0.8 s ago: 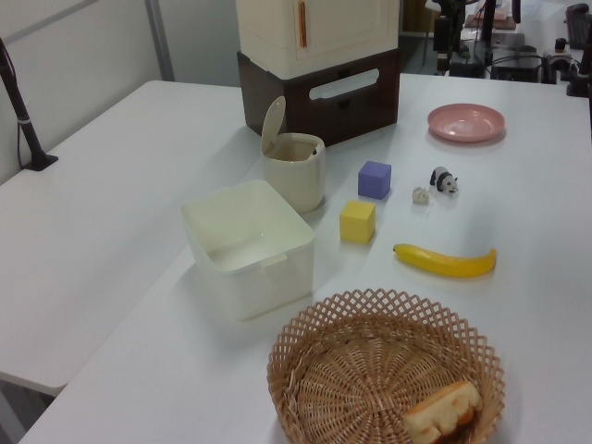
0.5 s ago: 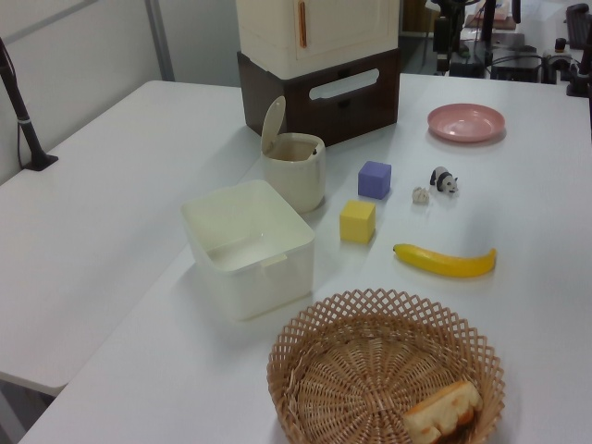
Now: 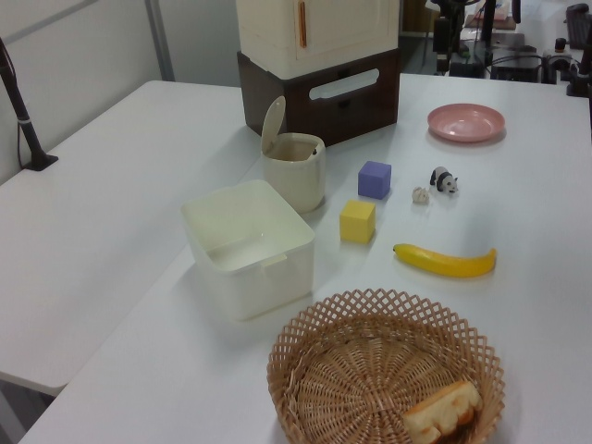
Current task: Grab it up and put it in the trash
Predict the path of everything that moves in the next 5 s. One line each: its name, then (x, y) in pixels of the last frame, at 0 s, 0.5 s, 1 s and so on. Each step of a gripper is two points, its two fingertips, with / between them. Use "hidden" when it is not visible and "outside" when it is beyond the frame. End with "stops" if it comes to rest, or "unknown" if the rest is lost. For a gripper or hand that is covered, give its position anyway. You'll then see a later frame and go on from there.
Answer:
crumpled white paper ball: (420, 195) (420, 195) (420, 195) (420, 195) (420, 195) (420, 195) (420, 195) (420, 195) (418, 193) (402, 174) (363, 131)
black robot gripper: (443, 70)/(441, 64) (443, 70)/(441, 64) (442, 74)/(440, 64) (434, 87)/(433, 74) (426, 131)/(425, 115) (425, 164)/(424, 147) (423, 194)/(423, 176) (422, 201)/(421, 187) (421, 199)/(420, 190) (405, 179)/(405, 172) (367, 138)/(368, 130)

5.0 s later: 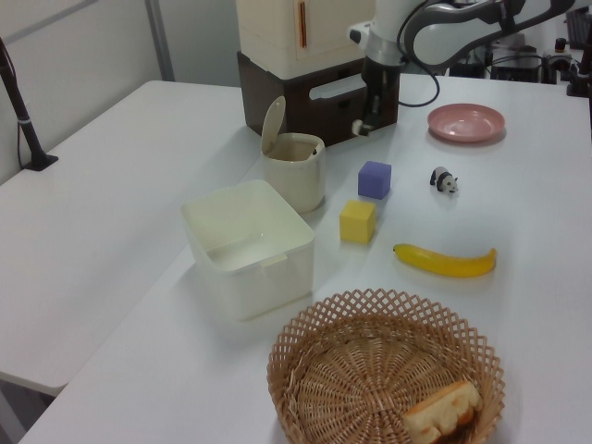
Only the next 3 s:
crumpled white paper ball: (360, 128) (321, 116) hidden hidden hidden hidden hidden
black robot gripper: (364, 134)/(364, 127) (323, 125)/(325, 117) (306, 128)/(311, 117) (307, 127)/(312, 114) (354, 114)/(358, 100) (403, 103)/(404, 89) (424, 98)/(424, 84)

